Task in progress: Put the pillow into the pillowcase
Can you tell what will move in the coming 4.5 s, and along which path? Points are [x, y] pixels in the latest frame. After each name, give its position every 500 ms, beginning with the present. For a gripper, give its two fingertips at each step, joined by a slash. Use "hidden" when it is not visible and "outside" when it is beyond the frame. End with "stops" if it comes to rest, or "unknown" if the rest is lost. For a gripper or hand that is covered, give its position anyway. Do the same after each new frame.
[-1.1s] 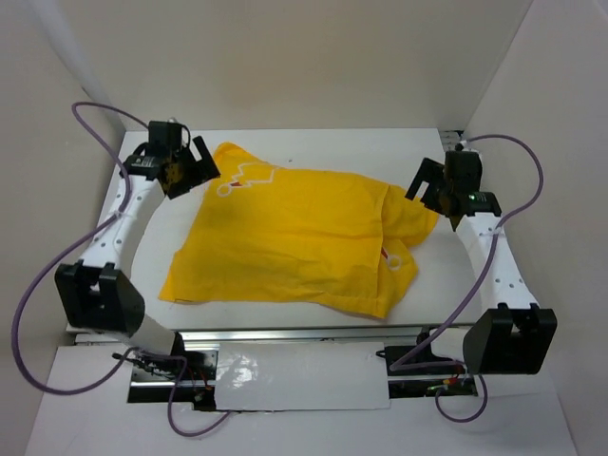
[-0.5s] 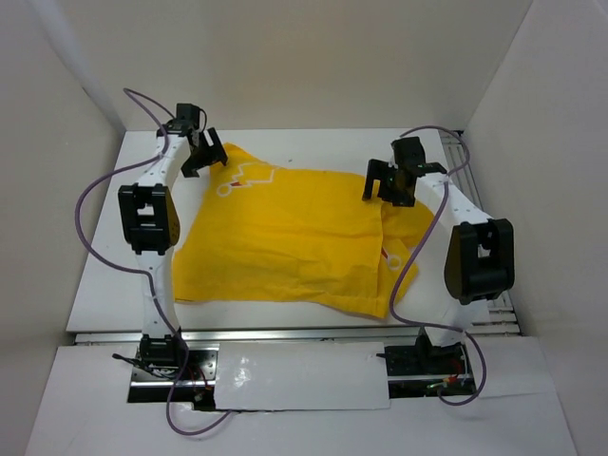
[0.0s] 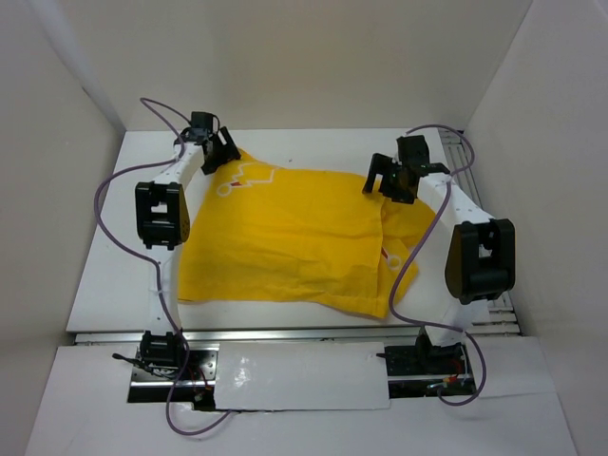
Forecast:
yellow Pikachu pillowcase: [294, 237] [291, 238] [287, 235] [284, 234] [286, 216] [295, 161] [307, 196] [318, 261] stops
robot's left gripper: [218, 170]/[238, 159] [224, 166]/[224, 166] [212, 137]/[212, 137] [214, 139]/[214, 139] [202, 131]/[202, 131] [174, 83]/[174, 83] [171, 196]/[186, 185] [182, 210]/[190, 204] [189, 236]/[206, 223] [205, 245]/[234, 232]
robot's right gripper: [364, 191]/[392, 199] [393, 185]/[418, 200] [403, 192]/[427, 208] [405, 195]/[406, 195] [429, 167]/[429, 167] [492, 82]/[492, 82] [462, 178]/[462, 178] [466, 178]/[467, 180] [457, 175]/[483, 198] [429, 171]/[457, 187]

